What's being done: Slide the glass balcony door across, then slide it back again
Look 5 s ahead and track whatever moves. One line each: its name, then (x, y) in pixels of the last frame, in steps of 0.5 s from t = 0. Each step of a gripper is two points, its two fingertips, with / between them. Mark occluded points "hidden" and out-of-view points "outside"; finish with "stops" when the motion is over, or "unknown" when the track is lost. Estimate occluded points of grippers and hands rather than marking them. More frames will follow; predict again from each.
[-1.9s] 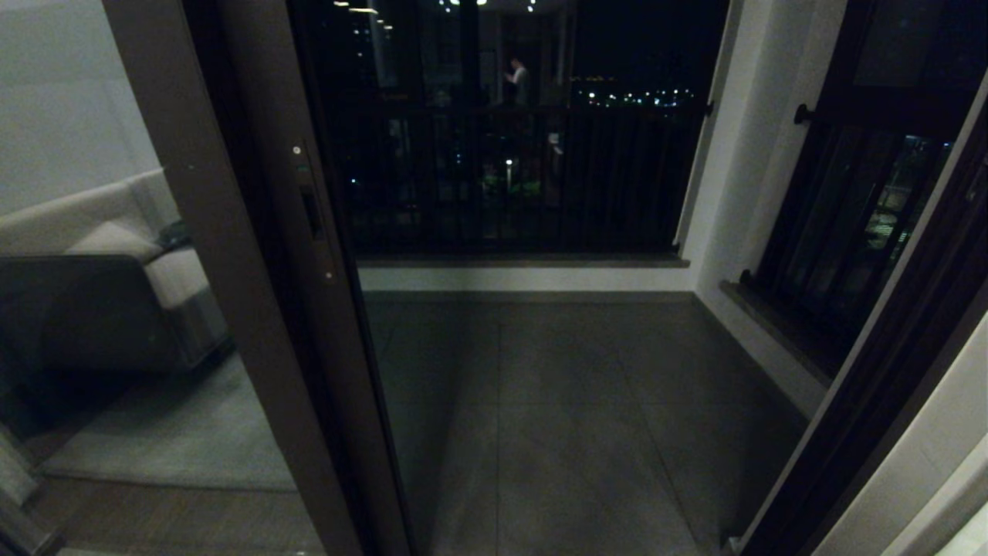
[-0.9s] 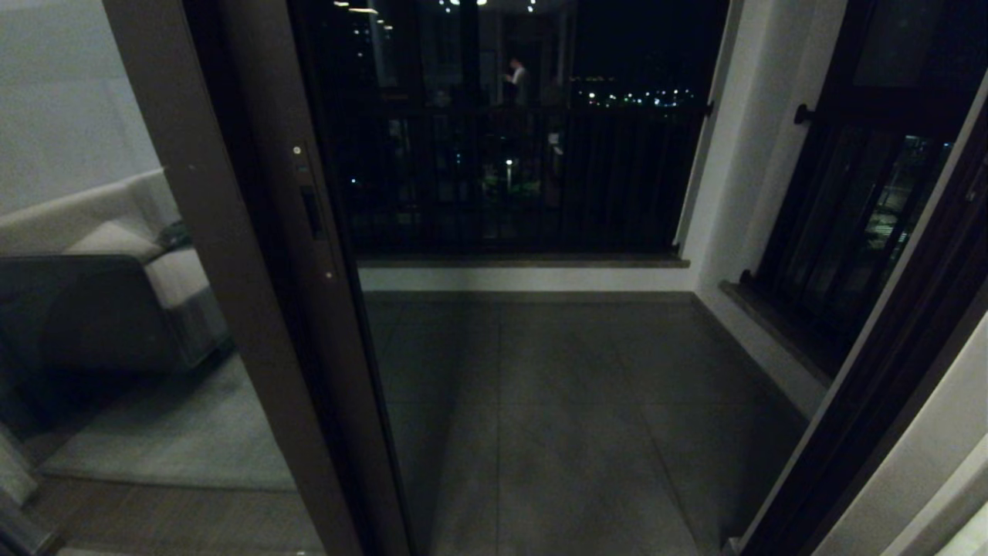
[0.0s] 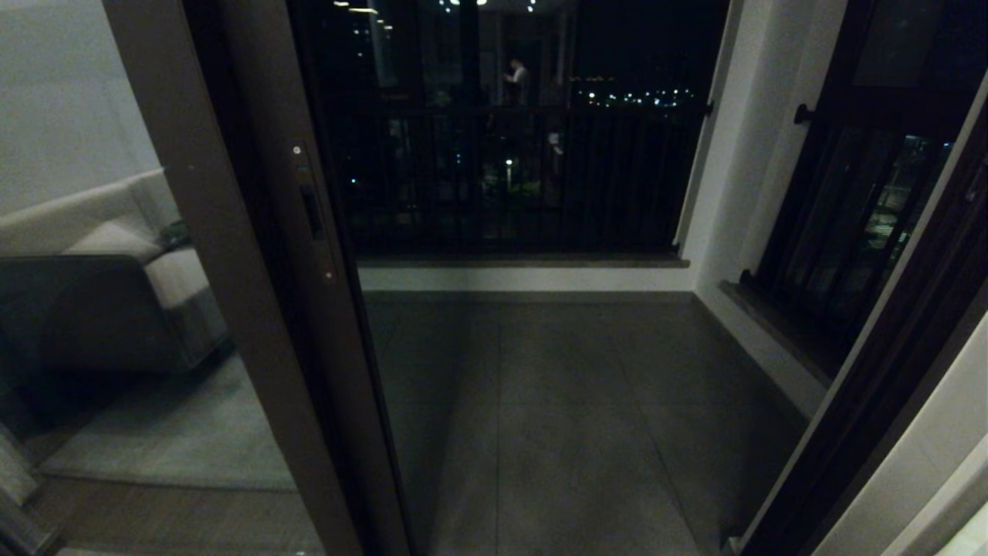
robot's left gripper: outside outside outside (130, 214)/(132, 215) (301, 204)/(303, 204) (331, 182)/(334, 182) (324, 192)/(326, 192) (331, 193)/(334, 193) (309, 193)/(311, 193) (306, 195)/(308, 195) (314, 199)/(317, 199)

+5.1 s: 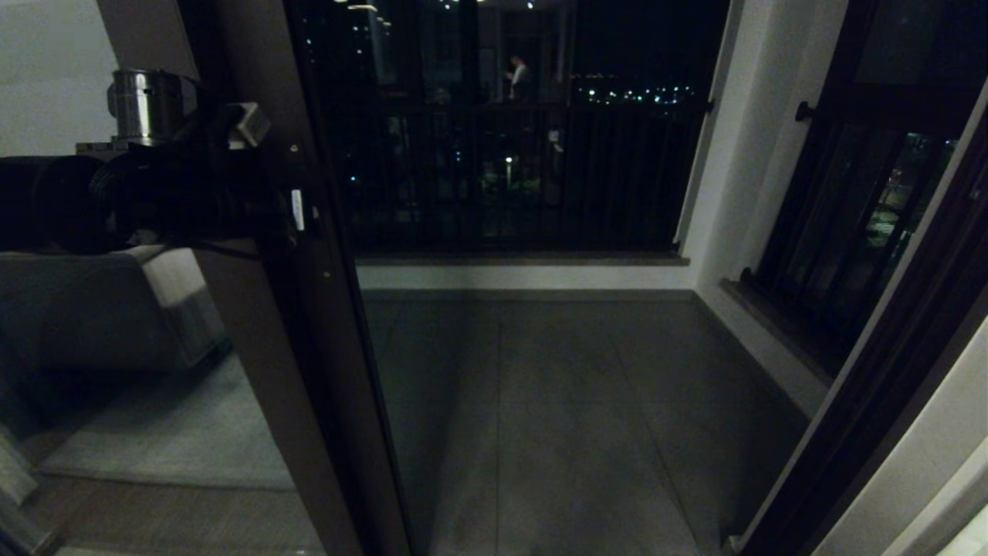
sliding glass balcony door: (293, 270) (294, 270) (295, 270) (297, 270) (301, 270) (312, 270) (326, 270) stops
robot's left gripper: (316, 199)/(318, 199) (320, 202)/(322, 202) (326, 202)/(328, 202) (339, 203)/(342, 203) (351, 202)/(353, 202) (363, 203)/(365, 203) (385, 202)/(387, 202) (387, 197)/(402, 198) (368, 191)/(413, 197) (358, 191)/(409, 197) (369, 191)/(423, 197)

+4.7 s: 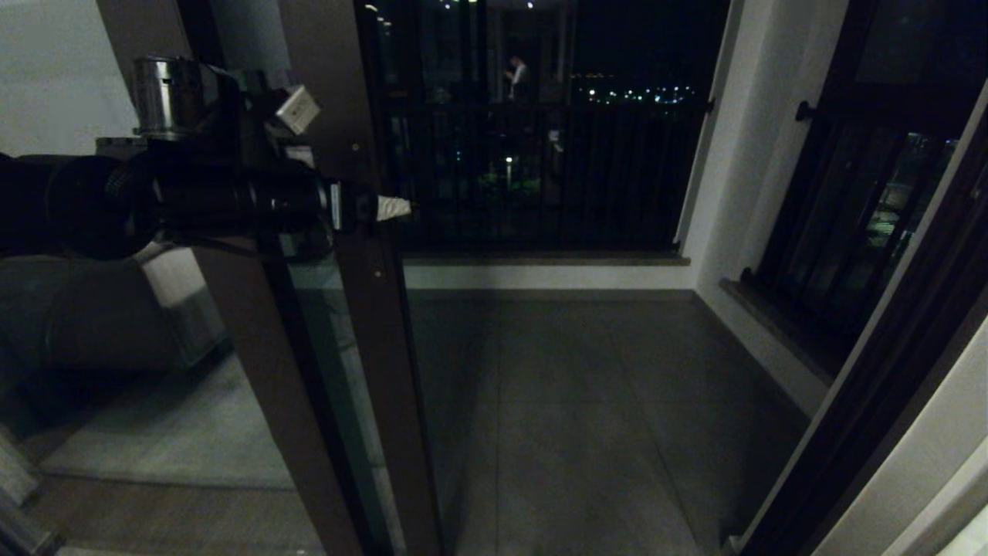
robot's left gripper: (362, 187)/(414, 192) (372, 190)/(426, 196) (379, 190)/(434, 197) (382, 191)/(437, 197) (374, 202)/(430, 209) (382, 199)/(437, 207) (380, 199)/(435, 207) (366, 194)/(423, 202) (376, 194)/(431, 202) (387, 196)/(441, 203) (409, 197)/(465, 207)

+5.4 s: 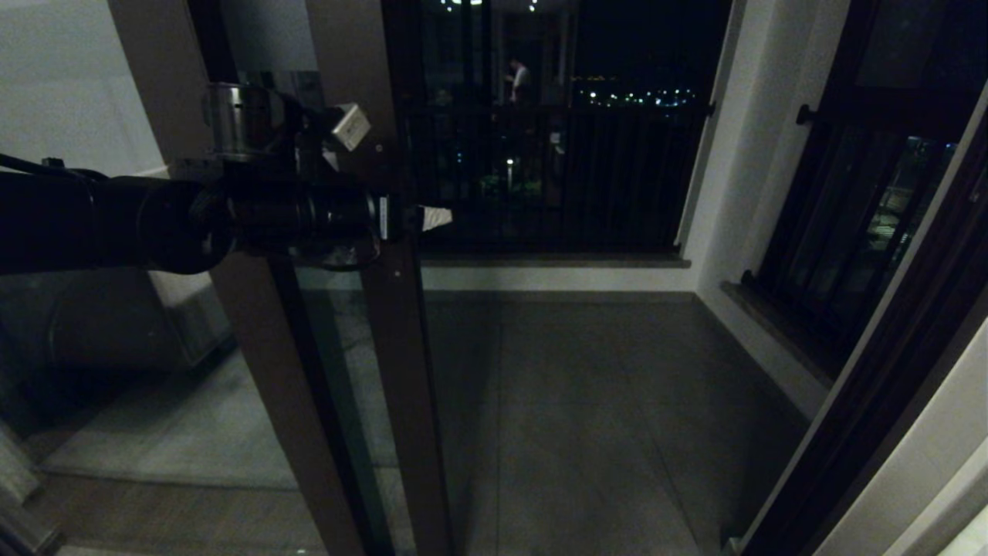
sliding glass balcony door: (344, 270) (357, 270) (366, 270) (368, 270) (372, 270) (380, 270) (389, 270) (397, 270) (403, 270) (411, 270) (419, 270)
robot's left gripper: (417, 197)/(473, 208) (430, 200)/(486, 211) (441, 203)/(500, 215) (451, 197)/(511, 210) (458, 194)/(519, 207) (469, 185)/(532, 199) (479, 175)/(544, 192) (494, 179)/(560, 197) (510, 180)/(577, 198) (521, 181)/(589, 201) (534, 184)/(603, 205)

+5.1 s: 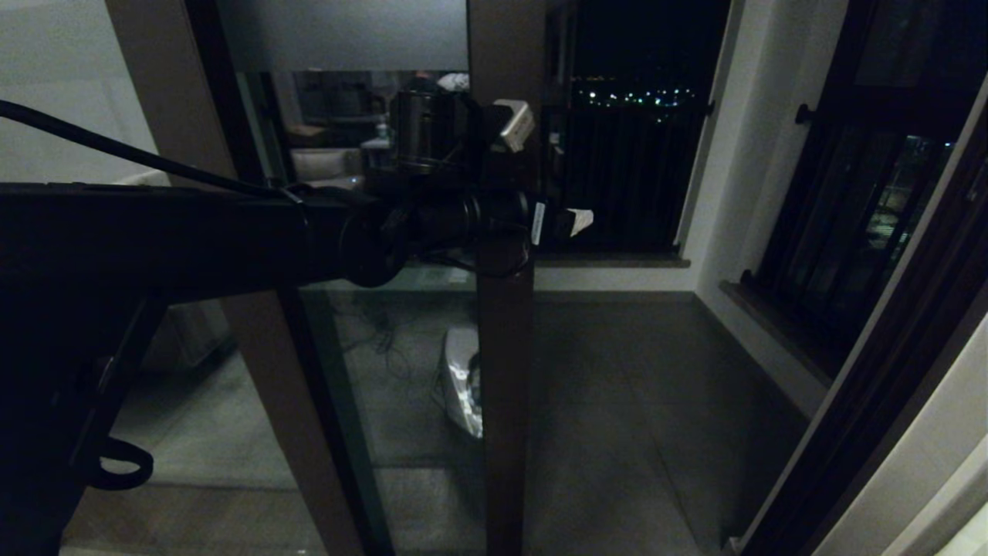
sliding glass balcony door: (420, 270) (428, 270) (432, 270) (435, 270) stops
robot's left gripper: (536, 185)/(606, 206) (558, 195)/(630, 218) (577, 210)/(651, 236) (585, 212)/(660, 239) (576, 209)/(658, 238) (411, 200)/(456, 214) (89, 265)/(92, 265) outside outside outside outside

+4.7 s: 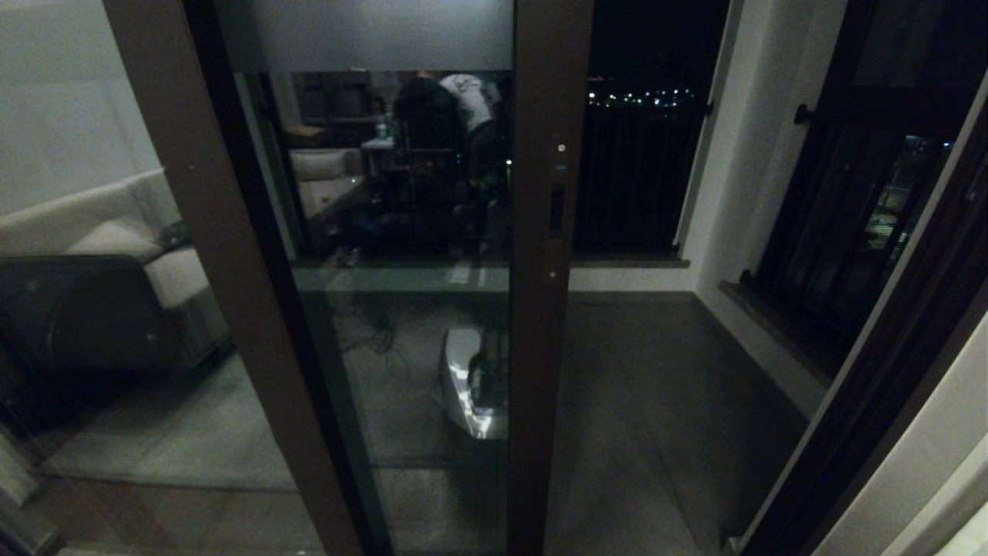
robot's right gripper: outside outside outside outside outside (864, 228)/(867, 228) (666, 193)/(669, 193) (593, 203)/(596, 203) (559, 206)/(562, 205) (571, 200)/(573, 200) (571, 199)/(574, 199)

